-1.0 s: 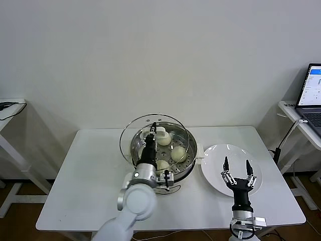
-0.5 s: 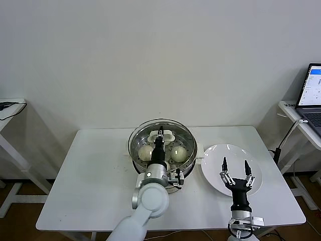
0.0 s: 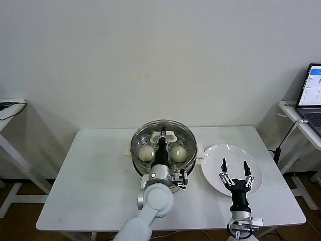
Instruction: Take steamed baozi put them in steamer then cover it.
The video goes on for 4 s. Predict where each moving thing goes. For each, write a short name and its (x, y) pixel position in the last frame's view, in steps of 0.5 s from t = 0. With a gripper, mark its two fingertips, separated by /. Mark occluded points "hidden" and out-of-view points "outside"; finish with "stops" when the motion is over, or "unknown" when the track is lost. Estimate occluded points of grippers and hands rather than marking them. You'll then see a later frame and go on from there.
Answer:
robot's left gripper: (164, 126)/(164, 128) (166, 128)/(166, 130) (166, 129)/(166, 131) (166, 129)/(166, 131) (166, 130)/(166, 133) (161, 130)/(162, 142) (132, 126)/(144, 139) (95, 142)/(119, 150) (83, 148)/(109, 153)
robot's right gripper: (247, 162)/(226, 159) (246, 162)/(225, 159) (244, 162)/(223, 159) (244, 162)/(223, 159) (244, 162)/(223, 159) (243, 161)/(222, 159) (242, 159)/(221, 157) (241, 153)/(220, 152) (239, 151)/(218, 151)

